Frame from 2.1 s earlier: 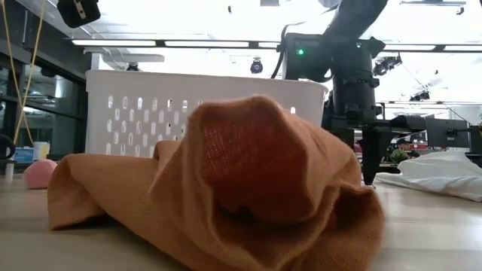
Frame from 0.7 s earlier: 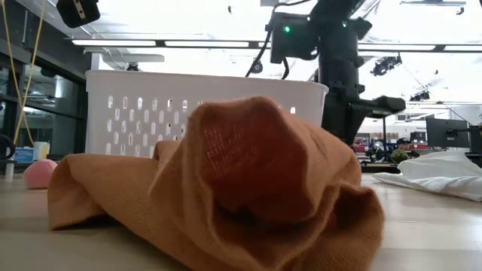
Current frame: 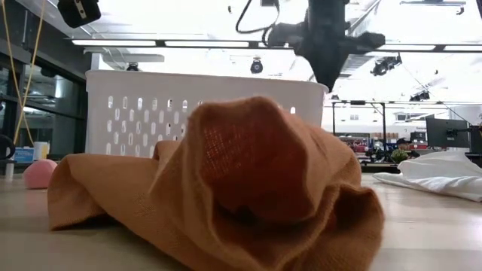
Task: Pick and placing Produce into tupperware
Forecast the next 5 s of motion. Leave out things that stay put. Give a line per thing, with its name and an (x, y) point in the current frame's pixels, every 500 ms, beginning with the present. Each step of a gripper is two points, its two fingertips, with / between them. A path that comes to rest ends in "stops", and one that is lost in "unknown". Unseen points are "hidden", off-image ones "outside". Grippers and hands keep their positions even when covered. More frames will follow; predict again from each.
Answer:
small dark red produce: hidden hidden (297, 29) hidden hidden hidden hidden hidden hidden (181, 4) hidden
robot's left gripper: (94, 1)/(94, 1) (94, 1)/(94, 1) (94, 1)/(94, 1) (94, 1)/(94, 1) outside outside outside outside outside outside outside
robot's right gripper: (327, 94)/(328, 94) (311, 53)/(312, 53) (297, 29)/(298, 29) outside outside outside outside outside outside (182, 16)/(184, 17) (207, 59)/(209, 59)

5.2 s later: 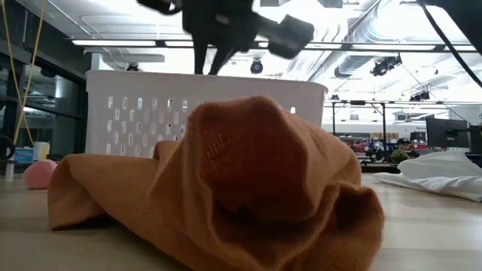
robot's right gripper: (202, 89)/(204, 89) (193, 114)/(195, 115) (193, 119)/(195, 119) (193, 118)/(195, 119) (182, 114)/(197, 119) (169, 63)/(182, 69) (223, 45)/(235, 49) (257, 56)/(266, 58) (271, 48)/(277, 50) (291, 72)/(296, 72) (325, 112)/(330, 112)

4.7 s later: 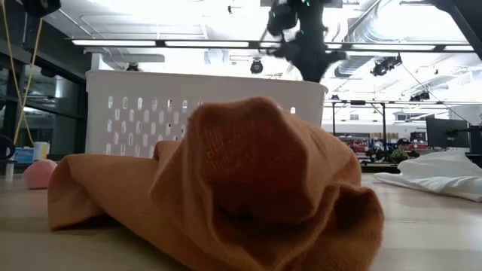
robot's left gripper: outside outside outside outside (80, 3)/(80, 3) (77, 5)/(77, 5) (77, 5)/(77, 5) (75, 8)/(75, 8) stops
robot's right gripper: (310, 91)/(315, 91) (329, 120)/(334, 121) (331, 136)/(337, 138) (316, 132)/(323, 136) (314, 145)/(320, 148) (313, 157)/(316, 159) (310, 162)/(313, 164) (307, 162)/(311, 163) (311, 170)/(313, 171) stops

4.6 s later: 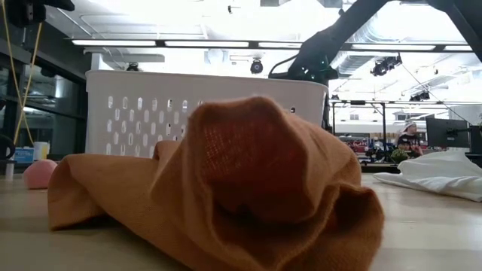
red cherry with stem: hidden hidden hidden hidden hidden (269, 61) (268, 29) hidden hidden hidden (223, 7)
robot's right gripper: (312, 173)/(315, 174) (313, 173)/(315, 173) (311, 171)/(313, 172) (290, 136)/(293, 138) (290, 102)/(292, 106) (268, 58)/(271, 65) (271, 26)/(272, 37) outside/(288, 10) outside outside outside/(215, 4)

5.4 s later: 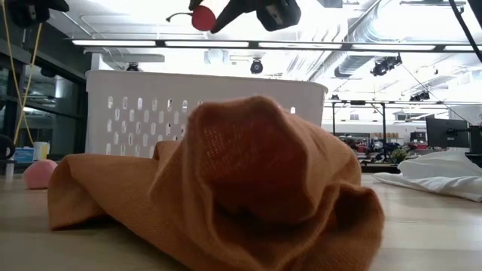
red cherry with stem: (203, 19) (200, 49) hidden hidden hidden hidden hidden hidden hidden hidden hidden
robot's left gripper: (67, 11)/(67, 11) (65, 13)/(65, 13) (65, 14)/(65, 14) (62, 19)/(62, 19) (61, 21)/(60, 21) (60, 20)/(60, 20) (61, 13)/(61, 13) outside outside outside outside
robot's right gripper: (197, 12)/(213, 28) (194, 45)/(210, 57) (204, 86)/(222, 94) (202, 100)/(227, 109) (184, 93)/(209, 105) (151, 29)/(172, 46) outside/(190, 11) outside outside outside (334, 42)/(334, 42)

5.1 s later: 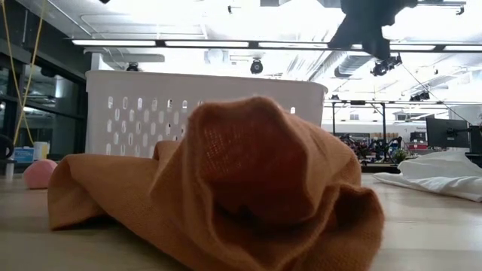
robot's left gripper: outside (154, 31)/(155, 31) (159, 78)/(170, 72) (170, 105)/(186, 99) (175, 122)/(195, 119) (185, 134)/(206, 131) (181, 148)/(203, 148) (180, 153)/(202, 153) (177, 164)/(199, 165) (183, 165)/(204, 166) (183, 164)/(204, 166)
robot's right gripper: (328, 49)/(328, 49) (315, 47)/(315, 47) (312, 51)/(312, 51) (316, 61)/(316, 62) (316, 59)/(317, 63) (326, 67)/(327, 72) stops

